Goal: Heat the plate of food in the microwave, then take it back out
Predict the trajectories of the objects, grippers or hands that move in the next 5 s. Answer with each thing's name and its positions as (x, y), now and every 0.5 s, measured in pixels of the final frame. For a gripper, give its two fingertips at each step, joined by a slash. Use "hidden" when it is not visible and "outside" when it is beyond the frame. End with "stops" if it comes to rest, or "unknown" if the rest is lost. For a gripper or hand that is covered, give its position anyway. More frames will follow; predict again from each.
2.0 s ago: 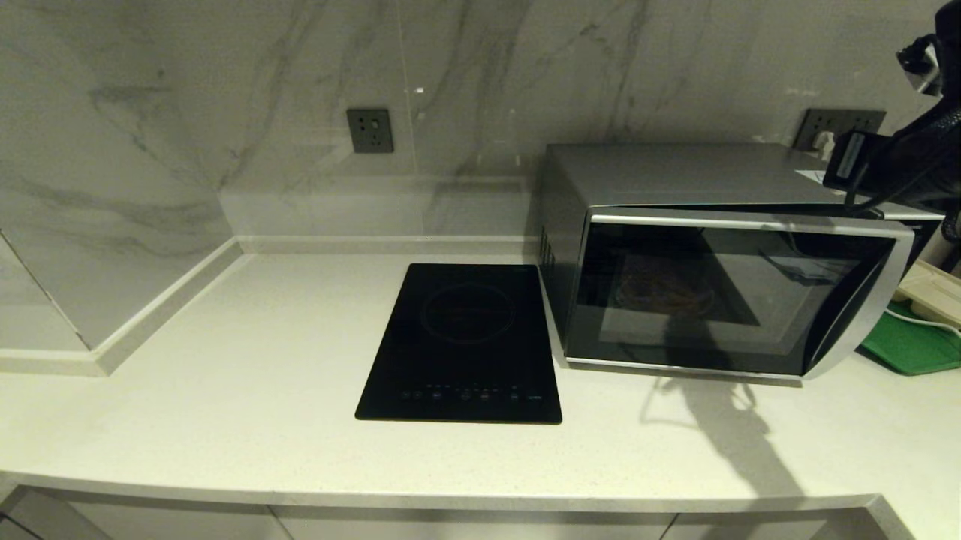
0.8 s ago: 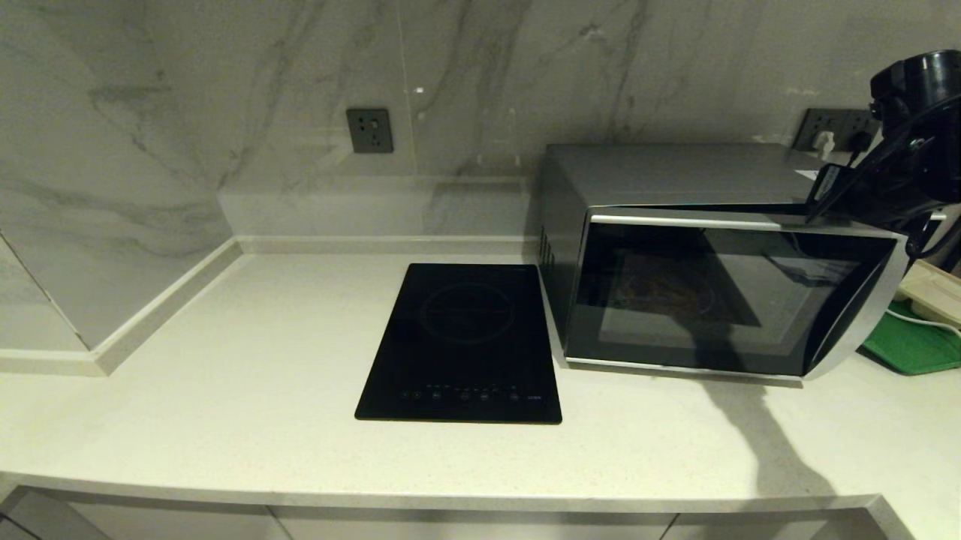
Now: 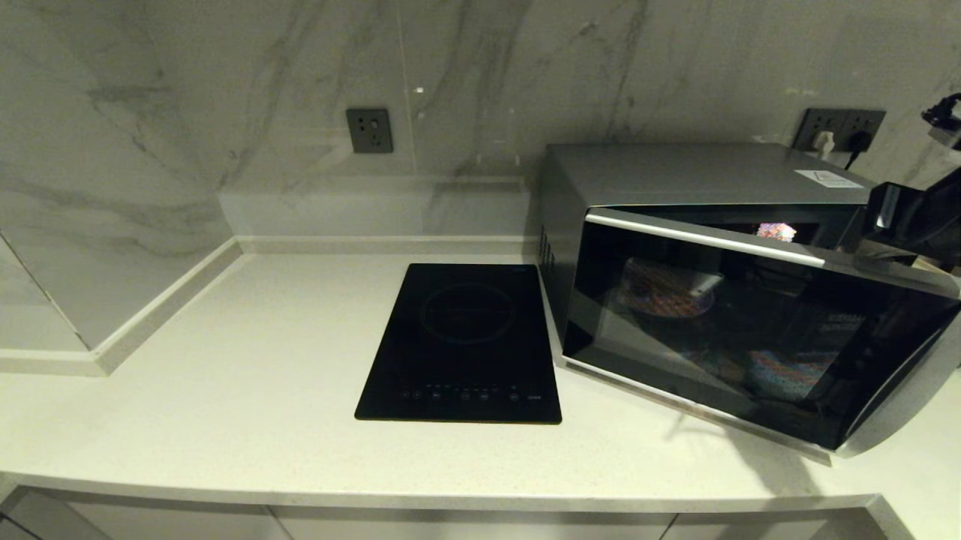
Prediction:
microwave door with dark glass: (733, 327) (728, 355) (721, 374) (715, 382) (709, 386) (704, 391) (697, 395) (680, 398) (665, 401) (649, 402) (634, 402)
robot's right gripper: (863, 250)/(865, 251) (919, 298)/(922, 299) (956, 345)/(959, 345) outside (954, 410)/(957, 411) (922, 438)/(924, 438) (902, 484)/(902, 483) (879, 521)/(879, 519) (830, 519)/(831, 517) (760, 494)/(760, 492) (744, 488)/(744, 486)

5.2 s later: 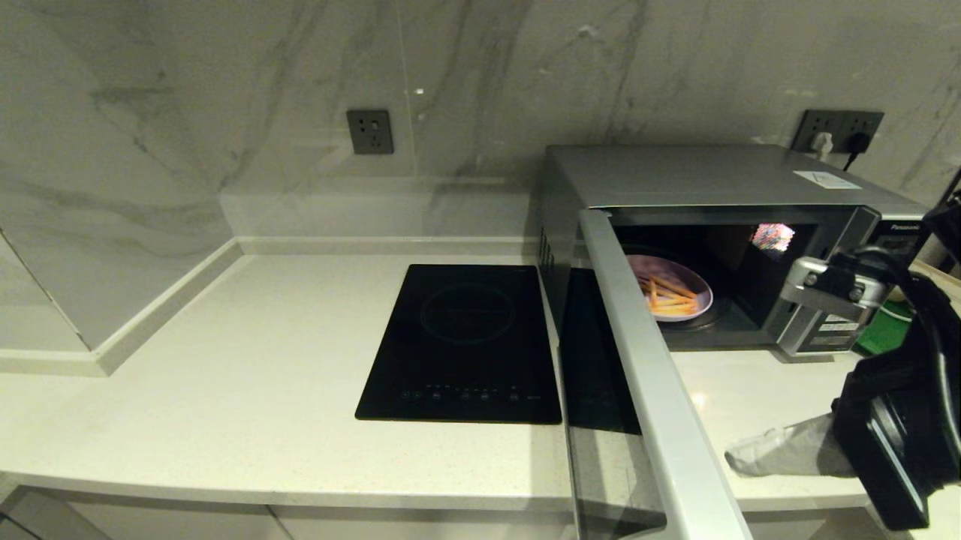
robot's right gripper: (734, 456)/(735, 455) (725, 354)/(727, 355) (710, 299)/(739, 327) (722, 282)/(755, 328) (701, 282)/(735, 330) (691, 278)/(728, 326) (684, 299)/(722, 346) (680, 306)/(718, 353) (680, 311)/(717, 358) stops

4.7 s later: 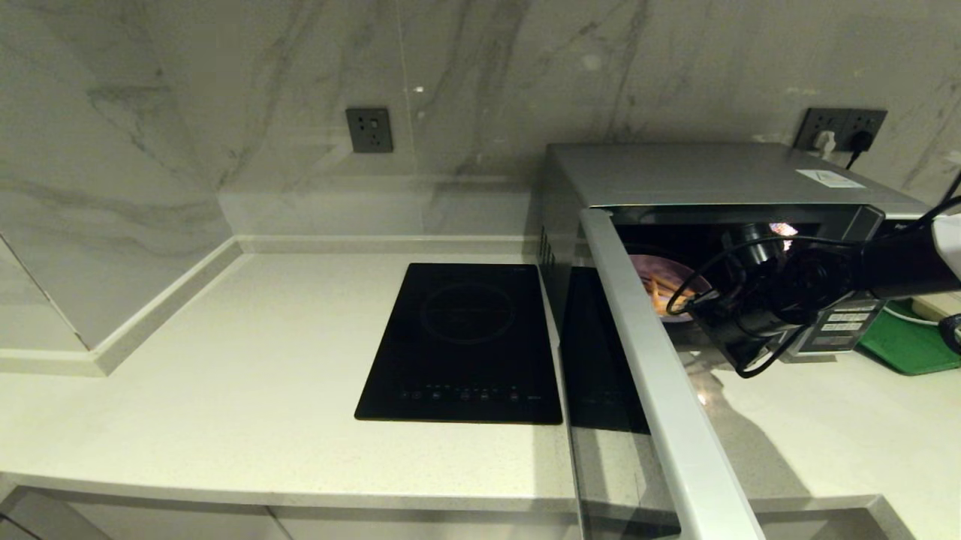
purple plate of fries: (661, 288) (664, 292) (665, 294) (663, 295) (664, 297) (670, 302) (675, 307) (688, 317) (778, 348) (869, 373) (941, 392)
robot's right gripper: (683, 317)/(722, 363) (685, 318)/(722, 361) (702, 334)/(707, 341) (707, 326)/(708, 327) (710, 325)/(711, 326) (716, 336)/(717, 337) (727, 340)/(728, 342) (744, 352)/(745, 353) (844, 389)/(845, 391) outside outside

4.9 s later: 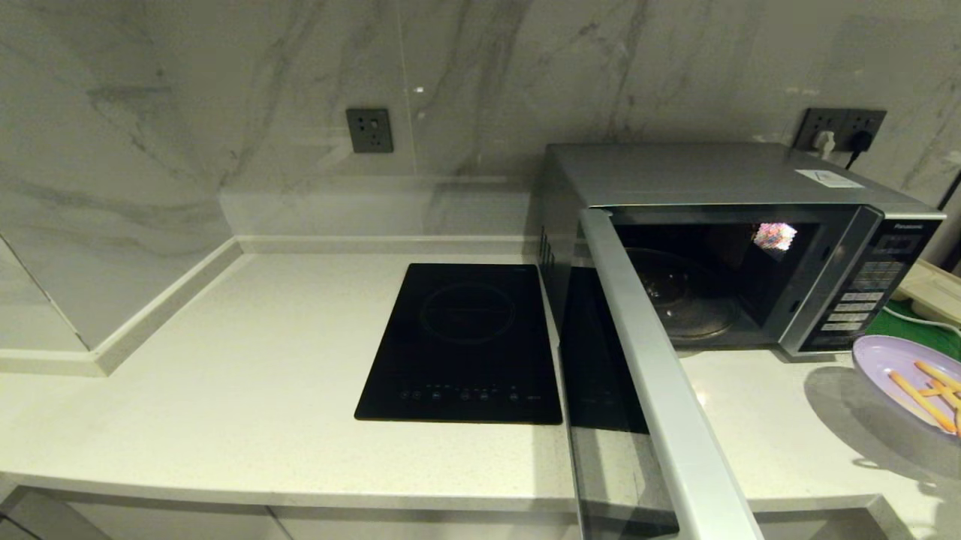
purple plate of fries: (939, 388) (956, 414) (947, 429) stops
robot's right gripper: outside outside outside outside outside outside (927, 380)/(929, 382) (807, 298)/(808, 300) (712, 254)/(714, 256) (599, 294)/(601, 296) (589, 342)/(592, 344)

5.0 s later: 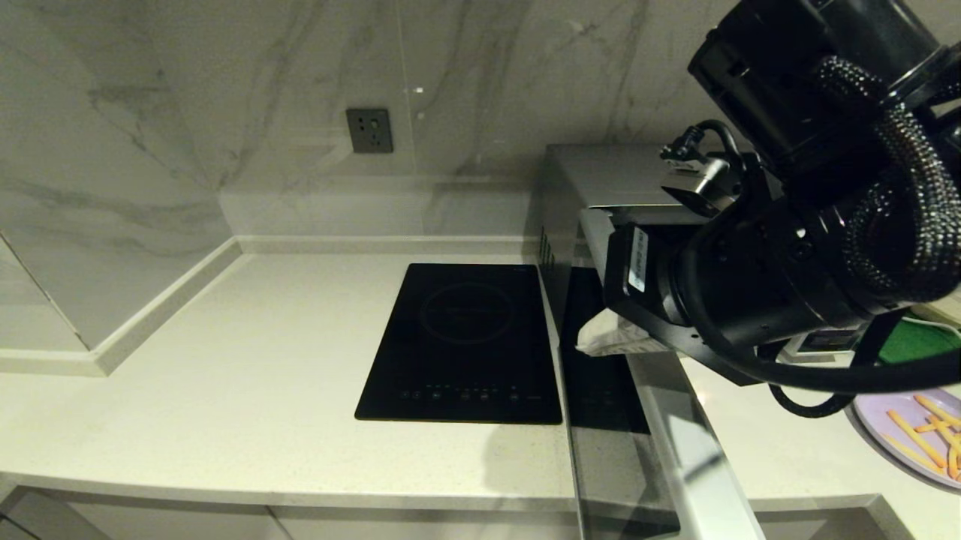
microwave door with dark glass: (631, 402) (683, 398) (727, 365) (733, 326) (724, 298) (719, 289) stops
robot's right gripper: (589, 342)/(592, 344) (677, 354)/(680, 356) (796, 345)/(799, 346) (843, 318)/(845, 320) (909, 287)/(911, 289) (886, 266)/(888, 268) (849, 245)/(850, 246) (829, 235)/(830, 236) (845, 249)/(846, 251) outside outside

